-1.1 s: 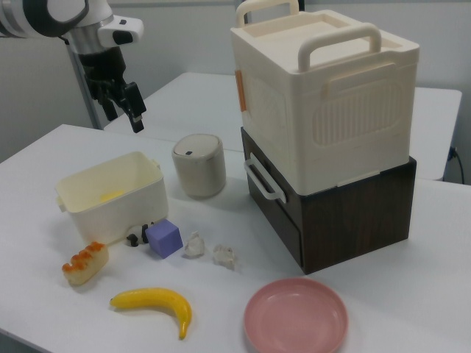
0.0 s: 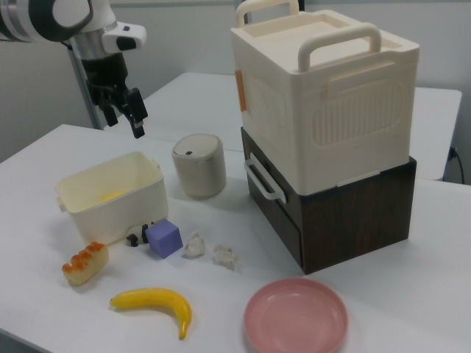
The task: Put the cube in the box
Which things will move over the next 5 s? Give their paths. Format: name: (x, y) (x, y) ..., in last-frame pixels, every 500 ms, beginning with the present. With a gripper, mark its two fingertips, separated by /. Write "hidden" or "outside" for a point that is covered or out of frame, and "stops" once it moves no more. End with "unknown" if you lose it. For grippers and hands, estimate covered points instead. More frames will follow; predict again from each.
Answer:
gripper: (140, 136)/(115, 125) (153, 160)/(128, 151) (164, 187)/(139, 178) (175, 214)/(151, 204) (173, 227)/(154, 212) (169, 232)/(153, 216) (170, 233)/(154, 216) (171, 230)/(155, 213) (172, 229)/(156, 212) (175, 232)/(159, 215) (176, 239)/(163, 226)

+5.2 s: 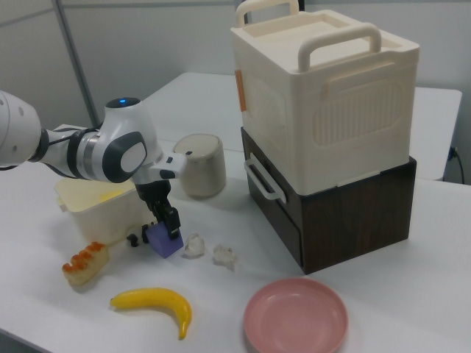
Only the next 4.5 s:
purple cube: (164, 238) (165, 199) (163, 162) (126, 151) hidden hidden hidden hidden hidden hidden
gripper: (175, 238)/(165, 228) (180, 217)/(170, 207) (174, 158)/(164, 148) (121, 139)/(109, 130) (121, 144)/(101, 129) (123, 146)/(104, 132) (139, 139)/(116, 131) (151, 139)/(126, 130) (157, 142)/(131, 133) (155, 143)/(128, 135)

